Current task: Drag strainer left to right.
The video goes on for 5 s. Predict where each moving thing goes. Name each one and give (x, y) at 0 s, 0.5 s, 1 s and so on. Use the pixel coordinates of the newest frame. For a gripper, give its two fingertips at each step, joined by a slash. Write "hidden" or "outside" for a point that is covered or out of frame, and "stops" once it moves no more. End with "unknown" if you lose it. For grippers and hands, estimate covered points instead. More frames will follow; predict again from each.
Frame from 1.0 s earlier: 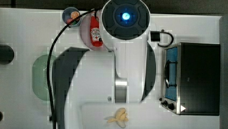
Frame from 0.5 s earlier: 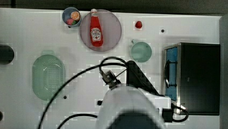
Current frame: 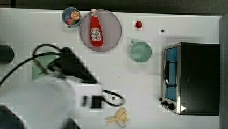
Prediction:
green oval strainer: (48, 77) (48, 77) (48, 77) (48, 77) (48, 77) (49, 77) (52, 77) (65, 74) (80, 74) (94, 74) (109, 73)
gripper: (85, 87)/(67, 66) (45, 90)/(34, 72) (41, 90)/(37, 73) (47, 85)/(46, 69) (60, 89)/(60, 75) (57, 88)/(57, 74) (64, 86)/(64, 72) (77, 83)/(79, 69) (93, 79)/(94, 65) (111, 80)/(113, 65) (119, 81)/(119, 67)

